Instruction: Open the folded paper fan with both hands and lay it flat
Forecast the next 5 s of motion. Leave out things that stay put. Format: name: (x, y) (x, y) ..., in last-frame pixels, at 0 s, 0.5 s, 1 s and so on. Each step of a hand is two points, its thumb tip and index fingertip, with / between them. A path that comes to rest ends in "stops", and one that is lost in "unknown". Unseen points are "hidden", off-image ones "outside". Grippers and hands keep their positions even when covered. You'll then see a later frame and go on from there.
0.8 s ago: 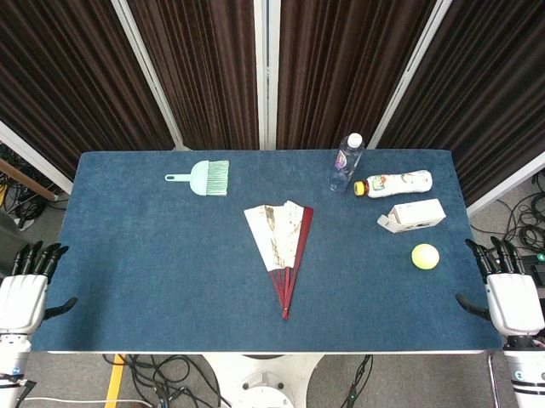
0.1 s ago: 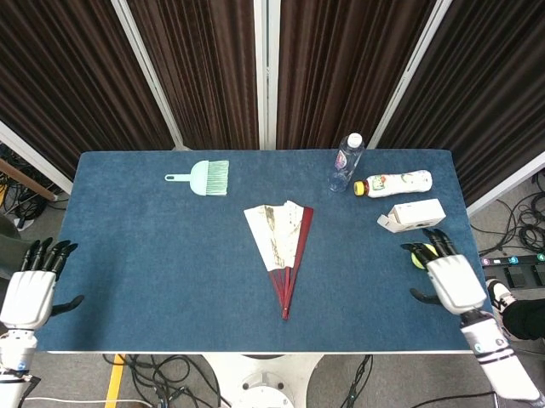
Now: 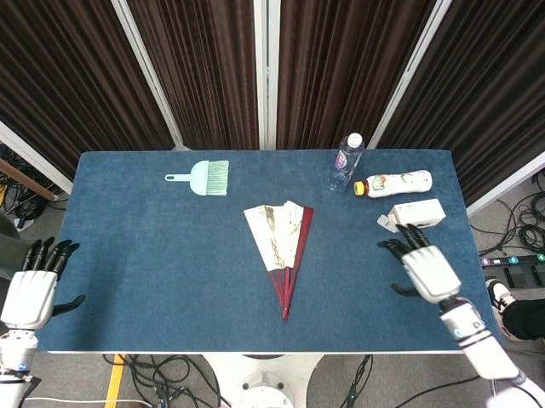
paper folding fan with red ribs: (280, 243) (280, 243) (279, 243) (278, 243) (276, 241) (281, 236) (272, 216) (252, 205) (234, 207) (234, 203) (236, 201)
left robot hand: (84, 297)/(79, 245) (83, 298)/(77, 245) (83, 296)/(77, 244) (82, 295)/(76, 243) (91, 286)/(85, 234) (163, 264)/(163, 217) (215, 248)/(215, 205) (238, 237)/(232, 196) (248, 224)/(233, 191) (236, 214)/(227, 196) (234, 211)/(224, 195)
right robot hand: (393, 286)/(378, 244) (322, 265)/(305, 235) (301, 258)/(287, 241) (294, 258)/(283, 247) (285, 250)/(275, 241) (285, 238)/(274, 227) (278, 218)/(266, 202) (260, 206)/(247, 188) (246, 209)/(233, 189) (248, 207)/(234, 186) (250, 207)/(238, 185)

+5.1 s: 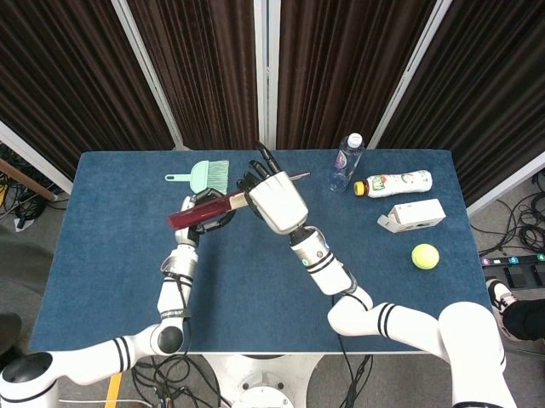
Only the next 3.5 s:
paper folding fan with red ribs: (236, 201) (246, 200) (259, 204) (263, 199) (276, 215) (283, 229) stops
left robot hand: (234, 211)/(224, 195) (216, 210)/(206, 195) (185, 217)/(176, 206) (183, 223)/(175, 211) (193, 238)/(197, 215) (196, 254)/(210, 216) (162, 263)/(168, 210) (87, 270)/(75, 219)
right robot hand: (250, 207)/(238, 185) (267, 210)/(256, 189) (302, 219)/(291, 206) (319, 235)/(307, 222) (332, 244)/(316, 221) (349, 255)/(332, 220) (393, 265)/(380, 219) (454, 269)/(456, 225)

